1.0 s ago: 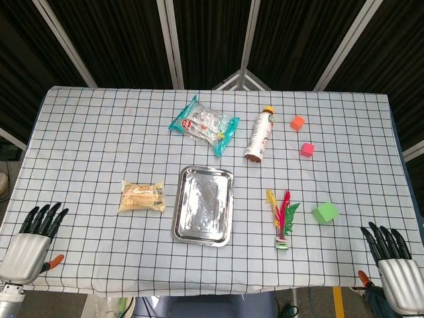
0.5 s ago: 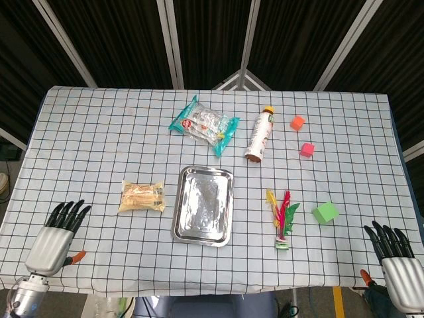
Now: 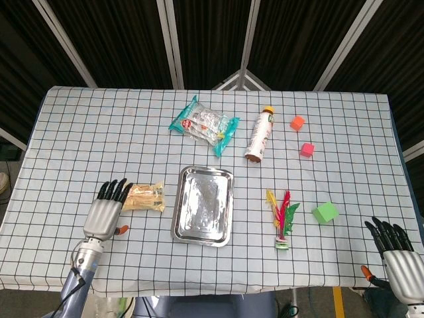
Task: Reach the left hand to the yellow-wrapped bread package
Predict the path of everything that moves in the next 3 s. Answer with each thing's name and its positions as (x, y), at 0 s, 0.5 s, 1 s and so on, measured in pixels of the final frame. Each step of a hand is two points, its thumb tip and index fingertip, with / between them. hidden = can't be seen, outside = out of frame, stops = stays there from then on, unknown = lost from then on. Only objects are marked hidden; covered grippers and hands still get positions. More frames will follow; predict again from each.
yellow-wrapped bread package: (142, 197) (142, 197) (155, 195) (182, 193) (202, 195) stops
left robot hand: (127, 227)/(132, 184) (140, 213)/(146, 173) (153, 207)/(155, 179) (180, 205)/(187, 176) (200, 212)/(215, 178) (151, 228)/(162, 188) (78, 239)/(75, 196)
right robot hand: (363, 266)/(366, 222) (369, 261)/(374, 217) (371, 260)/(377, 215) (376, 258)/(385, 214) (382, 258)/(392, 213) (376, 261)/(383, 216) (371, 263)/(376, 218)

